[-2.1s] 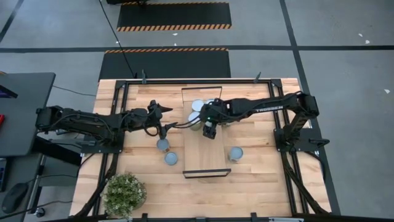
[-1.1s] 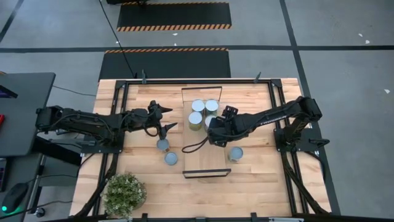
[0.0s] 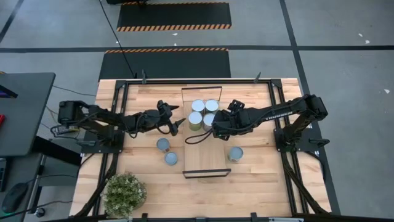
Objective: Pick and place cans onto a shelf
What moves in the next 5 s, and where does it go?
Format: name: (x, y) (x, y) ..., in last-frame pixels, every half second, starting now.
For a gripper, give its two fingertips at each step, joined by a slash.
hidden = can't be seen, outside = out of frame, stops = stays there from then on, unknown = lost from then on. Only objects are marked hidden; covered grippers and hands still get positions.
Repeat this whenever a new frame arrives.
small tin can with reddish label: (164, 146) (164, 146) (164, 146) (164, 146) (164, 146) (164, 146) (164, 146) (165, 145) (168, 143) (172, 141) (181, 138)
robot's left gripper: (179, 107)/(186, 118) (185, 108)/(191, 120) (181, 112)/(186, 124) (179, 116)/(184, 129) (179, 124)/(181, 137) (168, 134)/(169, 146) (159, 138)/(157, 151) (163, 138)/(161, 151) (166, 137)/(164, 150) (167, 137)/(165, 149) (180, 130)/(180, 142)
robot's right gripper: (221, 123)/(228, 109) (223, 123)/(230, 110) (228, 128)/(234, 114) (234, 136)/(240, 122) (239, 137)/(244, 124) (234, 133)/(238, 120) (232, 132)/(236, 118) stops

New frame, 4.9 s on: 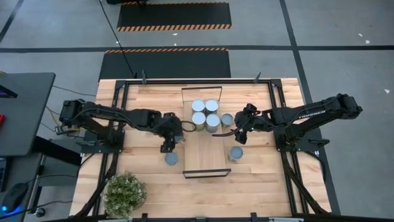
small tin can with reddish label: (179, 138) (194, 136) stops
small tin can with green label: (227, 121) (227, 121) (227, 121) (227, 121) (227, 121) (227, 121) (227, 122) (228, 123) (229, 124) (229, 127) (230, 129)
robot's left gripper: (178, 130)/(177, 142) (192, 130)/(192, 141) (193, 131)/(193, 143) (192, 131)/(192, 145) (192, 130)/(190, 145) (187, 126)/(186, 142) (184, 127)/(184, 142) stops
robot's right gripper: (231, 130)/(236, 116) (231, 130)/(236, 117) (230, 130)/(235, 116) (230, 130)/(235, 116) (228, 126)/(233, 113) (225, 123)/(228, 109) (225, 125)/(228, 111) (227, 125)/(230, 111) (227, 128)/(230, 115) (227, 128)/(229, 117) (230, 132)/(231, 121)

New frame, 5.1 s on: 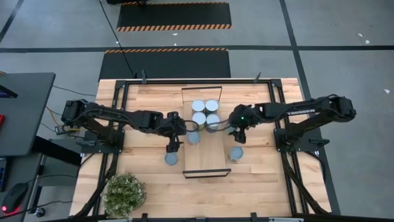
small tin can with green label: (230, 129) (225, 133) (221, 137) (217, 138) (215, 138) stops
robot's left gripper: (183, 127)/(183, 142) (184, 127)/(184, 142) (184, 131)/(185, 146) (185, 127)/(187, 142) (185, 128)/(187, 142) (189, 126)/(190, 141) (186, 126)/(188, 141) (191, 124)/(193, 139) (183, 133)/(184, 148) (175, 137)/(176, 151) (175, 137)/(175, 152)
robot's right gripper: (229, 134)/(231, 123) (220, 143)/(220, 131) (216, 148)/(216, 135) (218, 146)/(219, 131) (222, 143)/(224, 129) (222, 140)/(225, 126) (226, 140)/(229, 126) (225, 141)/(228, 127) (231, 151)/(231, 136) (240, 161)/(241, 145) (242, 162)/(245, 148)

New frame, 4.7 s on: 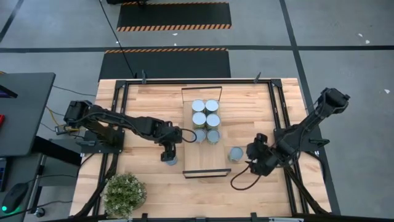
tin can with pale label: (235, 154) (235, 154) (234, 152) (229, 147) (222, 149) (216, 151) (218, 152) (219, 157) (218, 156) (217, 154) (217, 153)
robot's right gripper: (245, 162)/(248, 147) (237, 161)/(240, 147) (233, 156)/(235, 143) (228, 154)/(229, 141) (220, 157)/(221, 144) (216, 157)/(217, 144) (217, 156)/(218, 142) (220, 163)/(215, 150) (220, 163)/(215, 151) (218, 162)/(214, 147) (216, 159)/(212, 145)

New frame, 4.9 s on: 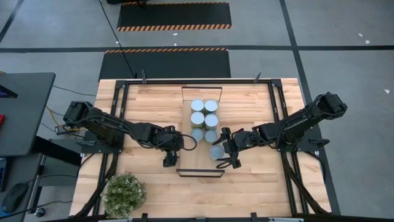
small tin can with grey lid: (171, 159) (171, 159) (171, 159) (171, 159) (171, 159) (171, 159) (171, 159) (171, 158) (171, 157) (172, 153) (176, 150)
robot's left gripper: (179, 142)/(179, 157) (179, 142)/(179, 157) (179, 142)/(179, 157) (179, 142)/(179, 157) (179, 141)/(180, 156) (168, 148)/(168, 163) (167, 149)/(166, 164) (164, 150)/(163, 164) (170, 152)/(170, 166) (171, 150)/(172, 163) (172, 145)/(173, 157)
robot's right gripper: (217, 160)/(213, 145) (217, 157)/(213, 141) (220, 157)/(216, 141) (228, 148)/(227, 133) (220, 151)/(219, 137) (222, 148)/(223, 133) stops

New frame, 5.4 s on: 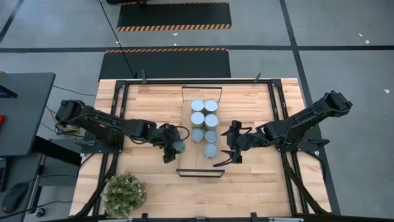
small tin can with grey lid: (179, 147) (183, 149) (184, 154) (184, 157) (184, 149) (185, 143) (185, 145) (187, 154) stops
robot's left gripper: (177, 142)/(180, 153) (182, 140)/(183, 152) (187, 151)/(187, 163) (186, 150)/(185, 162) (185, 140)/(181, 151) (186, 133)/(183, 145) (187, 137)/(185, 149) (189, 149)/(186, 161) (192, 146)/(189, 160) (196, 142)/(193, 156) (195, 140)/(192, 154)
robot's right gripper: (221, 150)/(221, 135) (219, 151)/(220, 136) (221, 149)/(222, 134) (224, 150)/(225, 134) (227, 148)/(228, 133) (225, 140)/(225, 125) (223, 134)/(223, 120) (222, 135)/(223, 121) (222, 138)/(222, 124) (217, 138)/(217, 124) (212, 124)/(212, 109)

